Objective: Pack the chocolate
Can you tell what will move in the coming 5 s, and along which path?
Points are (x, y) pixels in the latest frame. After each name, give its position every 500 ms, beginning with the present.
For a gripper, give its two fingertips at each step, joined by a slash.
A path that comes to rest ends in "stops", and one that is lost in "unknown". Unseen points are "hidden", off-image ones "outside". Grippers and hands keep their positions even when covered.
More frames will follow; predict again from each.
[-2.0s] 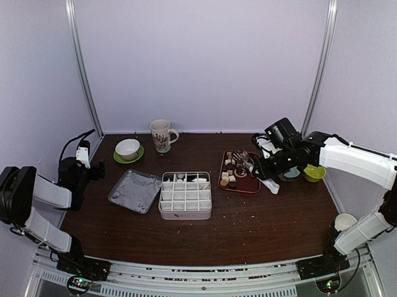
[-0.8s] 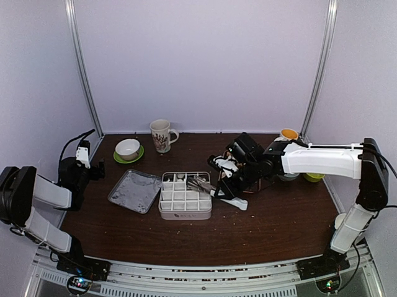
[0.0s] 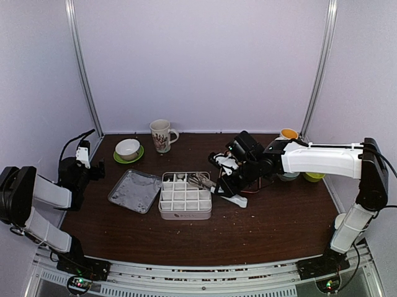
metal tongs with white handle: (217, 190) (217, 189) (217, 189) (225, 182) (233, 174) (241, 170) (252, 172) (262, 174) (263, 177) stops
robot's right gripper: (215, 193)/(222, 189) (215, 193)/(222, 189) (214, 193)/(221, 188) (214, 192)/(221, 187) (224, 176)/(231, 171) (243, 168)/(252, 164) (254, 172)/(262, 169) (259, 174)/(266, 172) (259, 179)/(268, 176) stops

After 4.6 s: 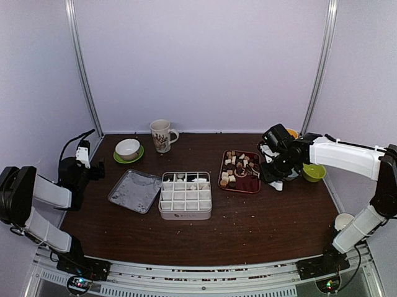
metal tongs with white handle: (265, 176) (265, 176) (265, 176) (265, 178) (264, 178) (263, 173) (237, 177) (220, 183) (209, 187) (207, 186) (204, 188)
brown chocolate piece: (253, 175) (253, 175) (253, 174) (252, 172) (252, 168) (247, 162) (212, 164) (193, 170) (182, 174) (180, 175) (177, 178)
robot's right gripper: (261, 178)/(269, 176) (261, 178)/(269, 175) (262, 177)/(270, 175) (262, 180)/(270, 178) (262, 180)/(268, 178) (262, 172)/(268, 170) (233, 179)/(238, 176) (214, 191)/(219, 188) (208, 189)/(212, 186) (205, 189)/(209, 186) (204, 192)/(208, 189)

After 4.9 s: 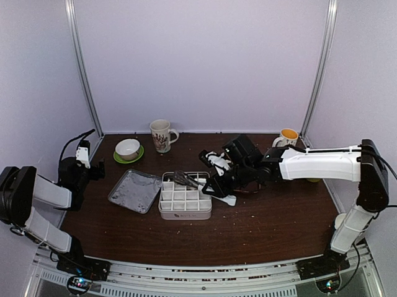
metal tongs with white handle: (204, 188) (206, 190) (206, 190) (207, 187) (208, 181) (220, 181) (234, 177) (237, 175) (244, 173) (251, 173) (258, 186)
brown chocolate piece: (177, 178) (180, 182) (179, 186) hidden hidden hidden hidden hidden hidden hidden hidden
robot's right gripper: (203, 192)/(207, 188) (204, 193)/(209, 190) (203, 193)/(208, 190) (203, 193)/(209, 188) (205, 185)/(210, 181) (216, 185)/(221, 180) (231, 179)/(237, 175) (235, 178)/(241, 174) (242, 174)/(248, 170) (249, 174)/(256, 171) (255, 188)/(262, 184)

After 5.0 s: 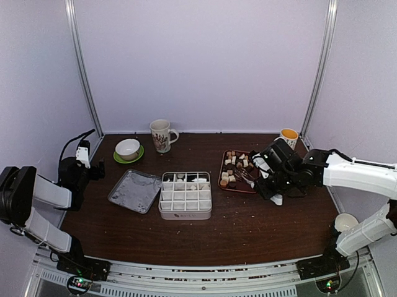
metal tongs with white handle: (258, 186) (254, 188) (251, 189) (250, 187) (248, 185) (250, 178) (251, 173) (251, 171) (247, 173) (240, 175) (225, 182)
dark chocolate piece: (232, 184) (232, 184) (232, 184) (232, 183) (231, 181) (230, 168) (230, 160) (229, 158) (223, 160) (214, 162) (198, 172)
robot's right gripper: (255, 188)/(262, 184) (251, 191)/(259, 187) (248, 192)/(256, 188) (246, 191)/(255, 187) (246, 188)/(254, 184) (249, 177)/(256, 174) (251, 171)/(258, 168) (249, 171)/(256, 168) (245, 173)/(251, 169) (238, 175)/(244, 171) (223, 186)/(228, 182)

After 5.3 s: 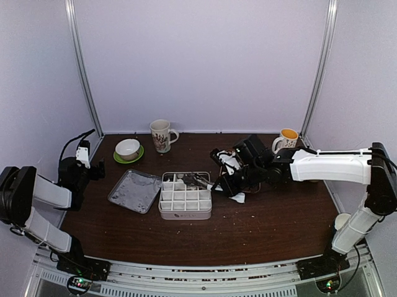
metal tongs with white handle: (213, 188) (205, 190) (203, 189) (199, 190) (194, 191) (202, 183) (212, 176) (229, 175) (247, 175) (260, 174) (260, 174)
dark chocolate piece: (187, 179) (179, 181) (177, 181) (173, 182) (168, 183) hidden hidden hidden hidden hidden hidden
robot's right gripper: (212, 191)/(217, 187) (203, 193)/(208, 189) (202, 193)/(207, 189) (198, 192)/(203, 189) (192, 194)/(198, 190) (191, 192)/(198, 187) (207, 179)/(214, 174) (231, 174)/(238, 170) (252, 178)/(259, 175) (255, 176)/(262, 174) (255, 172)/(262, 171)

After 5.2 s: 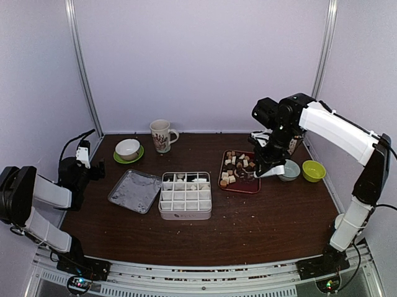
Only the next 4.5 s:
metal tongs with white handle: (261, 173) (256, 172) (251, 171) (250, 167) (253, 161) (255, 165) (253, 172) (251, 174) (250, 180) (248, 184)
robot's left gripper: (83, 156)/(103, 158) (83, 156)/(103, 158) (83, 156)/(103, 158) (83, 156)/(103, 158) (83, 156)/(103, 158) (87, 156)/(107, 161) (90, 158)/(110, 164) (86, 155)/(106, 159) stops
robot's right gripper: (258, 174)/(265, 173) (251, 173)/(259, 171) (245, 172)/(253, 170) (247, 178)/(254, 176) (251, 170)/(259, 167) (253, 160)/(260, 159) (249, 170)/(255, 169) (247, 175)/(253, 173) (246, 182)/(254, 179) (244, 186)/(252, 183)

